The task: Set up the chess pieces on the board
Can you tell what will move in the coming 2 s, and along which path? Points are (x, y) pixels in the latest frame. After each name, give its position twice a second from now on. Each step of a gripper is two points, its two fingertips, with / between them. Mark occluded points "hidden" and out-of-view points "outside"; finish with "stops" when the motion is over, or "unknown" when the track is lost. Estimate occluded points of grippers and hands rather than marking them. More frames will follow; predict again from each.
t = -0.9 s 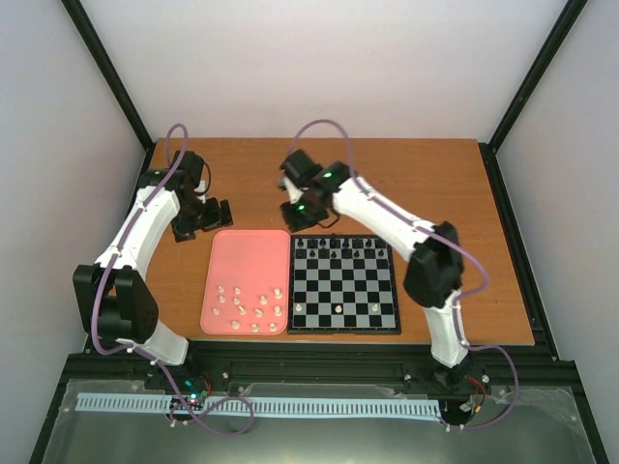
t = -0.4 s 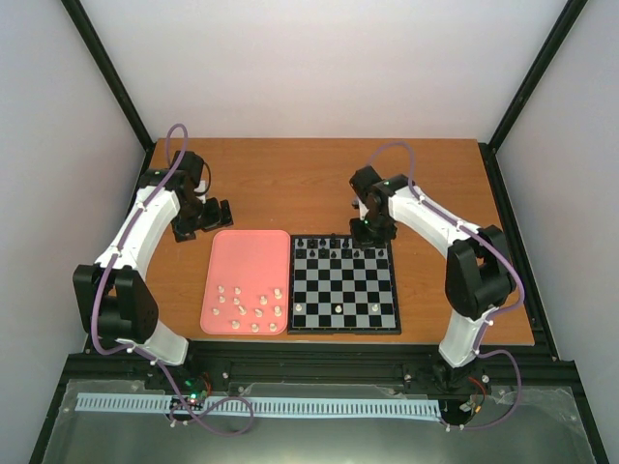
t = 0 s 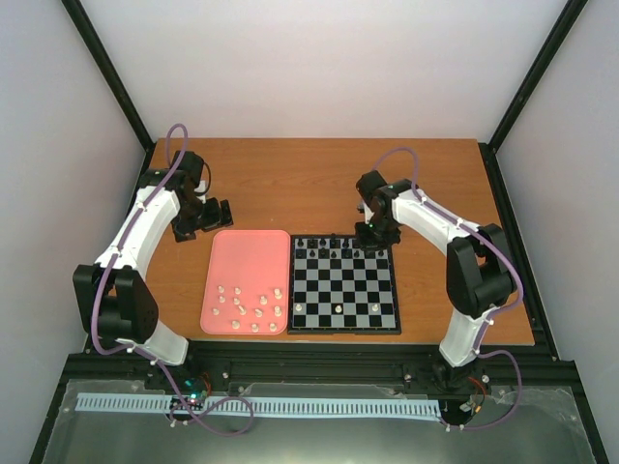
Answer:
robot's right gripper: (368, 250)/(369, 250) (370, 252)/(371, 252) (370, 252)/(372, 252) (365, 253)/(376, 252) (352, 223)/(387, 223)

